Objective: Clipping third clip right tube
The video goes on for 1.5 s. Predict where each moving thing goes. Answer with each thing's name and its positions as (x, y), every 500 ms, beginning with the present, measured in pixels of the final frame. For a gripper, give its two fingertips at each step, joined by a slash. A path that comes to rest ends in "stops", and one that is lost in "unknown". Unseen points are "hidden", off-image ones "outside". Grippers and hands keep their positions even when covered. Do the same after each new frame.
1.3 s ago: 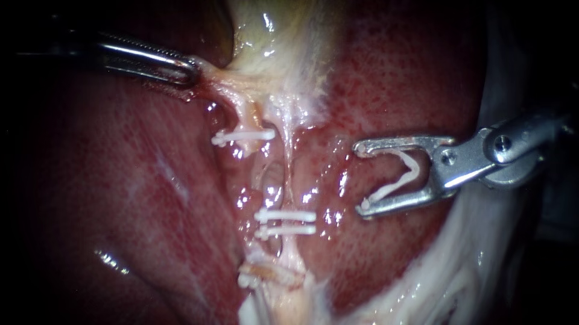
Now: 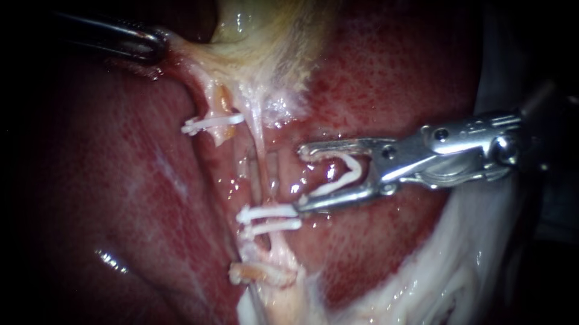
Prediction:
white surgical clip: (334, 175) (290, 177) (270, 177) (265, 175)
right gripper: (300, 152)/(295, 207) (257, 155)/(255, 206) (235, 158)/(236, 202) (228, 158)/(231, 195)

